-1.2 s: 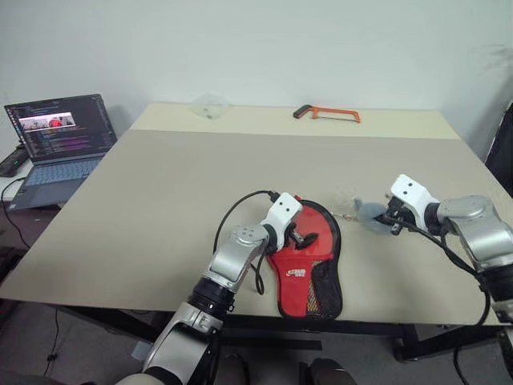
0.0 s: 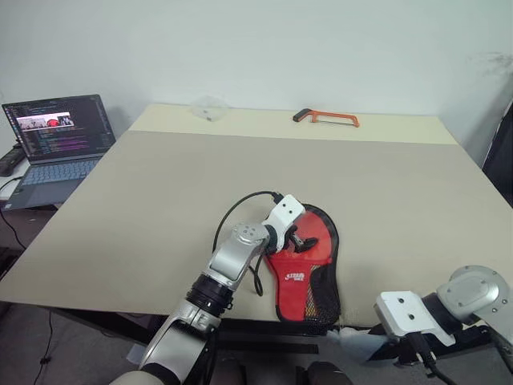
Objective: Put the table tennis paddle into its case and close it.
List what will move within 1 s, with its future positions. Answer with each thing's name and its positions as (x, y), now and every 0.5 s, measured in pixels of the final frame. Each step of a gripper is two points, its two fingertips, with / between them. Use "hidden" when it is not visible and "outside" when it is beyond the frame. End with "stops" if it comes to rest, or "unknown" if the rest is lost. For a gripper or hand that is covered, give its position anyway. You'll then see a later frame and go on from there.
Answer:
blue plush keychain: (359, 343) (372, 285) (379, 274)
left gripper: (317, 238)/(317, 240) (311, 243)/(311, 245) (246, 196)/(256, 229)
right gripper: (367, 334)/(368, 359) (373, 269)/(372, 293) (386, 240)/(386, 272)

